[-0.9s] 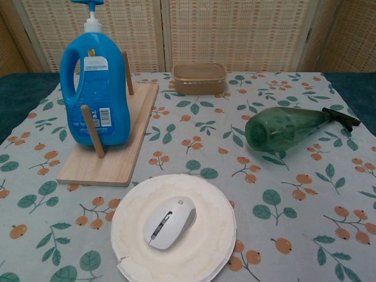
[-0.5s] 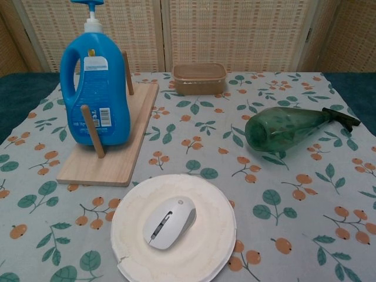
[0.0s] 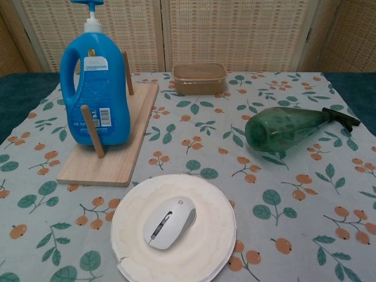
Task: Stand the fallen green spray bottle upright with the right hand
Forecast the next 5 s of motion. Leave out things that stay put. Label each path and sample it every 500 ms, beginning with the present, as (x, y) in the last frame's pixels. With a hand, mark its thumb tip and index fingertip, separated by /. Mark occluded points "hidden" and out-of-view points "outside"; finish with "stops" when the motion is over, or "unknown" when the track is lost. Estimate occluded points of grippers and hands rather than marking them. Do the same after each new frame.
green spray bottle: (293, 126) (293, 126) (293, 126) (293, 126) (293, 127) (293, 126) (298, 111) (322, 93) (332, 77) (339, 70) (332, 70)
right robot hand: outside (355, 132)/(331, 94) (348, 130)/(327, 95) (332, 130)/(315, 100) (320, 134)/(310, 109) (319, 137)/(313, 113) (327, 120)/(324, 97) (359, 75)/(348, 61) (365, 38)/(347, 27) (366, 22)/(351, 9) (356, 21)/(348, 3)

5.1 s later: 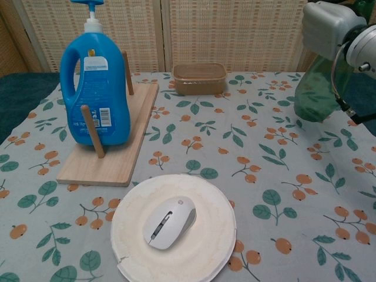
green spray bottle: (330, 70) (321, 72) (316, 75) (314, 76) (313, 76) (308, 75) (317, 77) (314, 76) stops
right robot hand: (353, 21)/(347, 2) (339, 26)/(333, 8) (329, 27)/(322, 17) (326, 28)/(314, 17) (321, 33)/(278, 11) (310, 36)/(264, 11) (293, 51)/(244, 20) (282, 15)/(239, 0) outside outside outside

